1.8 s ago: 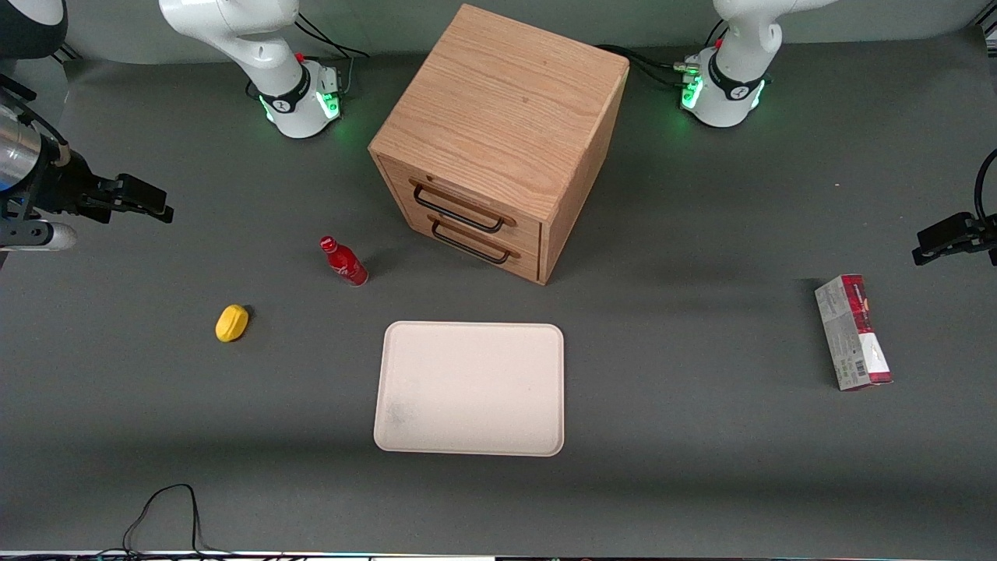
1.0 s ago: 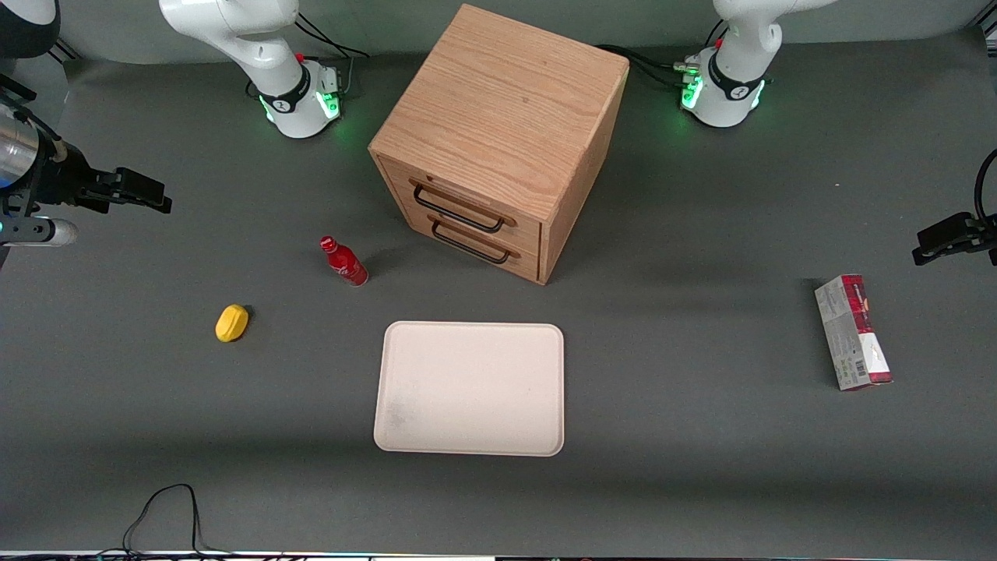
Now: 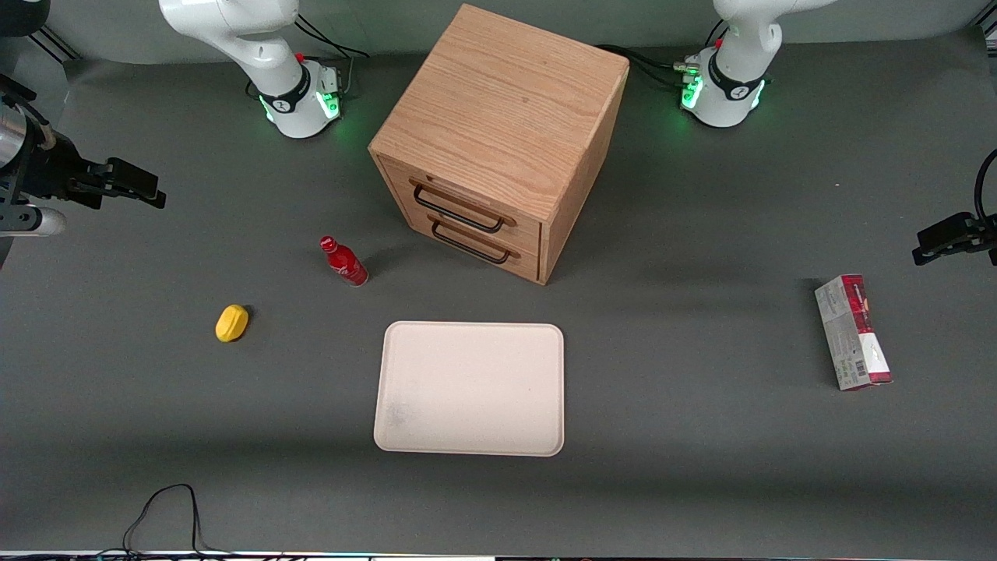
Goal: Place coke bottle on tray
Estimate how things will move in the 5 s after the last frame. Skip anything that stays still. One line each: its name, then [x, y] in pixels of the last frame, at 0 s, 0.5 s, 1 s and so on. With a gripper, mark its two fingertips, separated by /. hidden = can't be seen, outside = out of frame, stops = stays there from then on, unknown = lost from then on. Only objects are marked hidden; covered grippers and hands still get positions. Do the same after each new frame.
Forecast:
red coke bottle: [344, 262] [344, 262] [344, 262] [344, 262] [344, 262] [344, 262] [344, 262] [345, 262] [346, 262] [341, 260] [311, 255]
gripper: [104, 203]/[162, 203] [125, 205]/[183, 203] [186, 201]/[244, 198] [238, 214]/[293, 214] [274, 233]/[323, 233] [296, 243]/[341, 243] [308, 243]/[350, 243] [311, 244]/[352, 243] [326, 246]/[340, 246] [326, 246]/[340, 246] [283, 235]/[300, 236]

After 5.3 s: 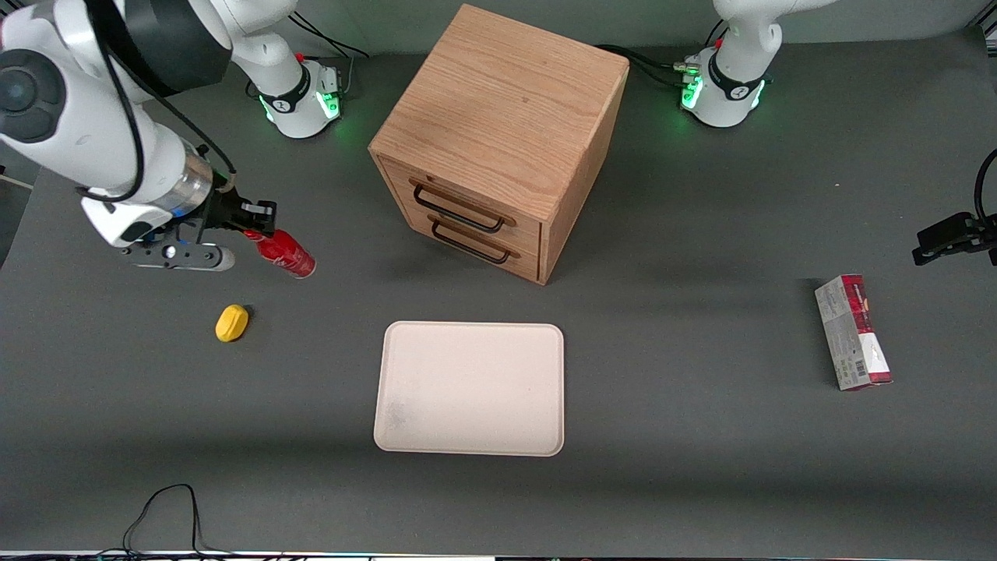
red coke bottle: [282, 251] [283, 287] [325, 339] [362, 382] [380, 405] [387, 412] stops
gripper: [253, 230]/[272, 231] [245, 270]/[265, 272] [302, 325]/[321, 326] [339, 371]/[356, 372] [357, 393]/[374, 393] [366, 398]/[382, 398] [367, 399]/[384, 400] [349, 398]/[397, 400] [346, 400]/[394, 402] [312, 367]/[364, 368] [239, 300]/[292, 297]

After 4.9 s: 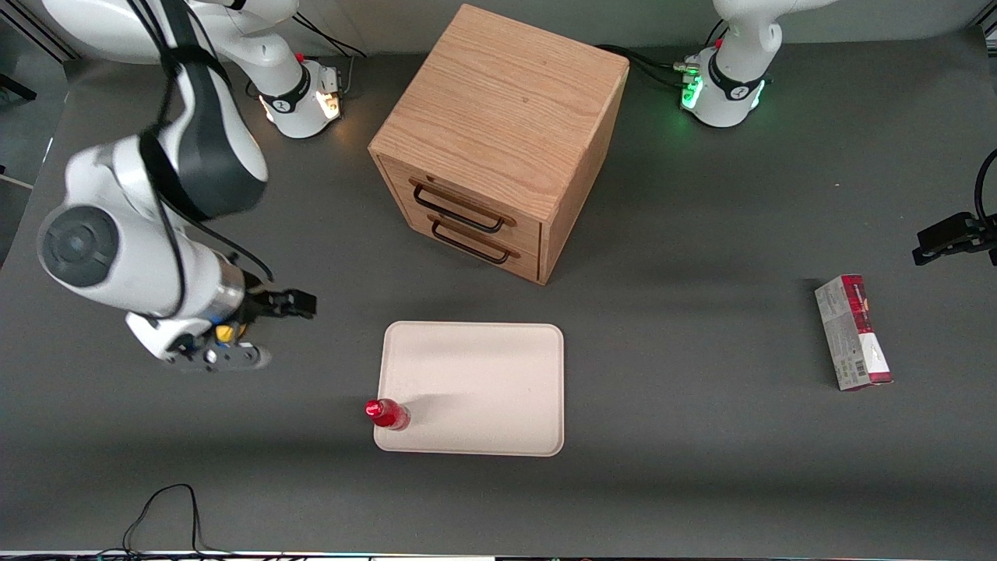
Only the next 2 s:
gripper: [253, 314]/[307, 311] [179, 250]/[232, 248] [159, 240]/[212, 239] [146, 236]/[199, 235] [131, 236]/[185, 237]

